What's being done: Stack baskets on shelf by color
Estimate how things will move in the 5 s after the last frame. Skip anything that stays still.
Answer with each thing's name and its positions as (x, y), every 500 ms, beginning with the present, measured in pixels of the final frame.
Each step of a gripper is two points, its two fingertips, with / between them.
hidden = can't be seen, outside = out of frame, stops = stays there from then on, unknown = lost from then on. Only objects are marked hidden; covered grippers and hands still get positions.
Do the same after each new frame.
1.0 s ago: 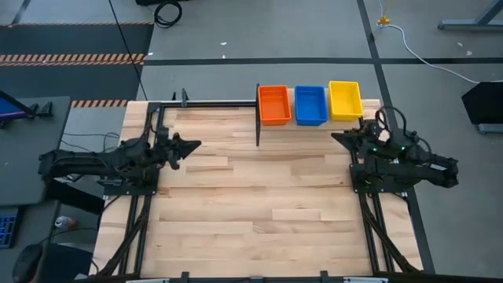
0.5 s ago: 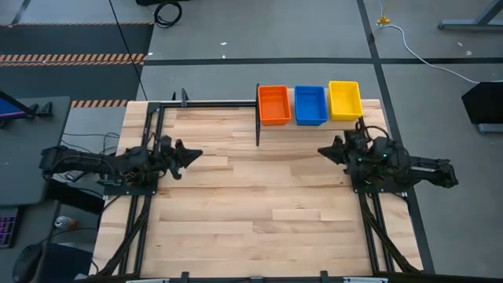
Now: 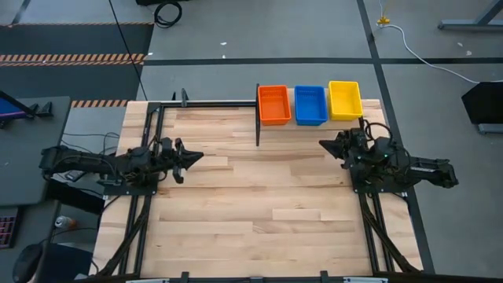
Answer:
robot's right gripper: (319, 141)/(319, 141) (315, 153)/(315, 153) (313, 164)/(313, 164) stops

